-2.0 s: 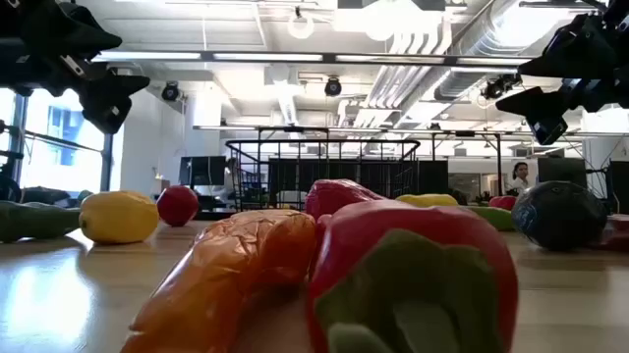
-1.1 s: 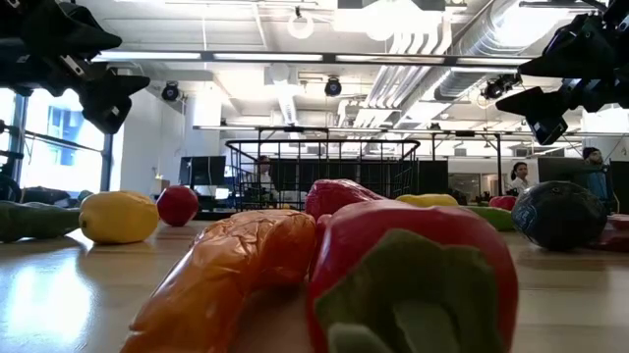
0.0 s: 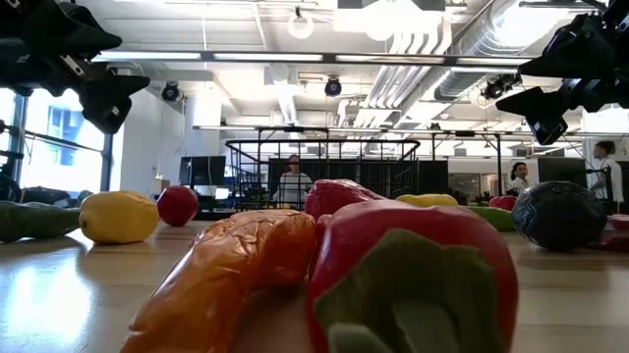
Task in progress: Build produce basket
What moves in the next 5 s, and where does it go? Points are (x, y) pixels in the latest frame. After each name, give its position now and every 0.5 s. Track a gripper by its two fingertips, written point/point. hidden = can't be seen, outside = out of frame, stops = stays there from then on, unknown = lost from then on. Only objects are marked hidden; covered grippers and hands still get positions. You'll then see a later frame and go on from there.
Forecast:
robot's right gripper: (518, 75)/(499, 105) (518, 75)/(499, 105) (517, 73)/(499, 106) (509, 70)/(501, 109) (512, 10)/(500, 53) (508, 13)/(506, 55) (511, 36)/(529, 70) (541, 67)/(569, 96) (545, 108)/(573, 129) (546, 153)/(580, 160) (546, 204)/(587, 205)

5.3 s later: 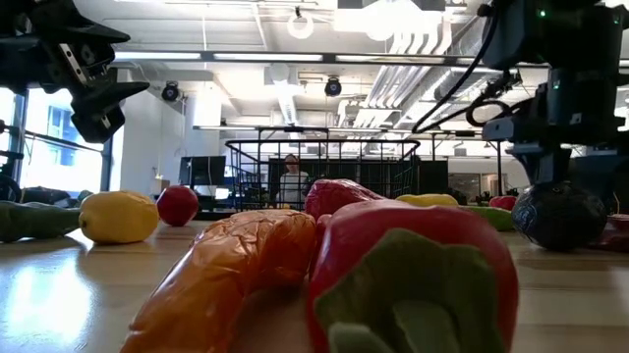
dark red sweet potato: (613, 234) (613, 234) (603, 219) (574, 169) (487, 117) (405, 74) (387, 76) (375, 114) hidden hidden hidden
robot's left gripper: (147, 85)/(129, 42) (149, 86)/(131, 43) (149, 86)/(131, 43) (149, 86)/(131, 43) (153, 90)/(139, 49) (161, 76)/(150, 34) (164, 43)/(152, 2) (174, 56)/(165, 16) (174, 64)/(170, 27) (167, 72)/(160, 40) (147, 108)/(160, 78)
robot's right gripper: (544, 218)/(585, 220) (549, 237)/(583, 242) (554, 222)/(573, 223) (523, 173)/(541, 174) (460, 119)/(474, 123) (390, 69)/(401, 75) (375, 67)/(384, 71) (359, 105)/(369, 108) (350, 134)/(365, 138) (348, 112)/(365, 121) (352, 93)/(368, 104)

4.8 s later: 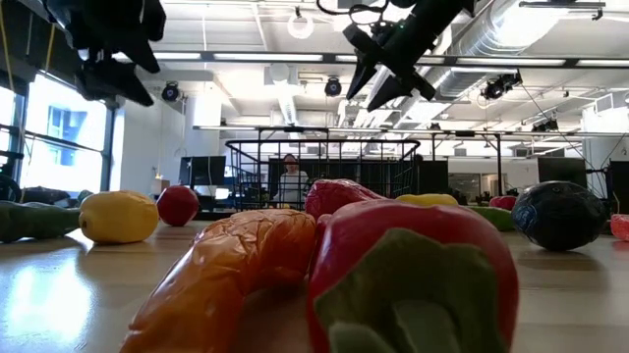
yellow lemon: (119, 217) (119, 217) (119, 217) (119, 217) (120, 217) (120, 217) (119, 210) (137, 189) (192, 141) (247, 94) (256, 104)
robot's left gripper: (151, 105)/(157, 75) (136, 128)/(157, 102) (120, 145)/(150, 120) (116, 168)/(151, 149) (120, 198)/(158, 184) (108, 217)/(148, 204) (109, 224)/(143, 216) (149, 180)/(170, 167) (224, 97)/(236, 80) (247, 99)/(257, 87) (265, 120)/(275, 111)
robot's right gripper: (349, 97)/(366, 108) (352, 93)/(369, 104) (352, 94)/(368, 104) (355, 97)/(371, 107) (356, 97)/(371, 107) (356, 98)/(371, 108) (356, 98)/(371, 108) (356, 98)/(372, 108) (350, 81)/(367, 95) (350, 71)/(368, 87) (348, 69)/(366, 87)

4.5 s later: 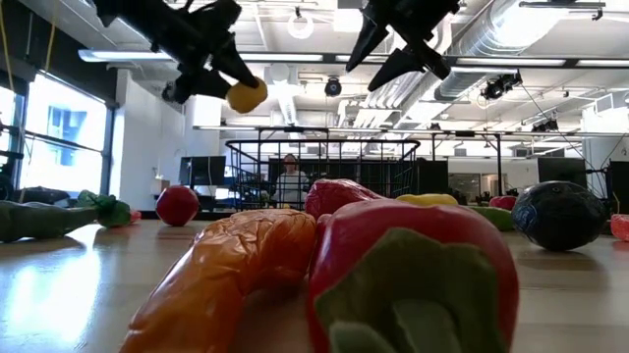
yellow lemon: (247, 94) (256, 104) (266, 115) (274, 141) (282, 194) (304, 208) (311, 208) stops
robot's left gripper: (247, 99)/(257, 87) (265, 120)/(275, 111) (269, 125)/(280, 115) (279, 110)/(290, 96) (282, 108)/(294, 90) (286, 105)/(298, 76) (293, 90)/(301, 56) (296, 80)/(296, 39) (298, 65)/(292, 16) (298, 59)/(290, 4) (298, 59)/(290, 4)
robot's right gripper: (350, 71)/(368, 87) (348, 69)/(366, 87) (368, 85)/(387, 103) (406, 99)/(427, 115) (461, 106)/(482, 119) (496, 99)/(517, 112) (513, 92)/(538, 107) (514, 81)/(554, 108) (509, 127)/(558, 139) (508, 178)/(568, 173) (519, 219)/(579, 204)

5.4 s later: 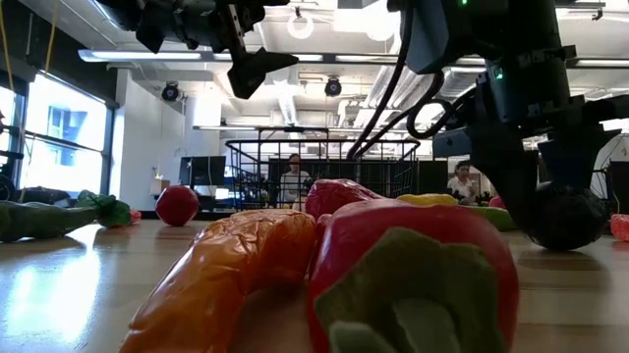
dark avocado: (561, 216) (547, 179) (447, 81) (406, 83) (378, 99) (375, 148) (374, 199) hidden hidden hidden hidden
robot's left gripper: (298, 59)/(290, 5) (298, 65)/(292, 14) (298, 65)/(292, 14) (298, 65)/(292, 13) (280, 94)/(287, 48) (203, 112)/(225, 89) (142, 136)/(175, 127) (110, 156)/(147, 159) (100, 170)/(141, 173) (92, 187)/(136, 192) (97, 200)/(141, 205)
robot's right gripper: (528, 226)/(571, 213) (511, 181)/(550, 179) (422, 74)/(451, 95) (367, 60)/(387, 77) (365, 94)/(384, 103) (362, 108)/(383, 117) (356, 108)/(388, 122) (354, 106)/(384, 123) stops

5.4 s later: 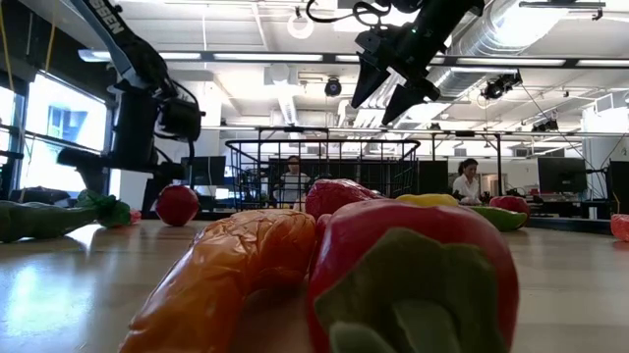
carrot with green leaves: (111, 211) (114, 211) (99, 207) (127, 169) (180, 105) (208, 73) (239, 106) (269, 140) (288, 166) (289, 180) (291, 194)
robot's left gripper: (98, 214)/(141, 219) (102, 219)/(128, 222) (112, 216)/(122, 217) (142, 174)/(151, 173) (198, 105)/(204, 99) (232, 62)/(235, 55) (264, 68)/(267, 59) (281, 89)/(286, 82) (289, 94)/(298, 79) (278, 68)/(286, 53) (255, 60)/(265, 47)
robot's right gripper: (355, 107)/(382, 122) (355, 107)/(382, 122) (355, 107)/(382, 122) (352, 101)/(379, 120) (342, 68)/(371, 88) (362, 72)/(395, 88) (391, 91)/(427, 100) (409, 99)/(444, 103) (430, 108)/(463, 106) (443, 118)/(468, 116) (460, 157)/(478, 153)

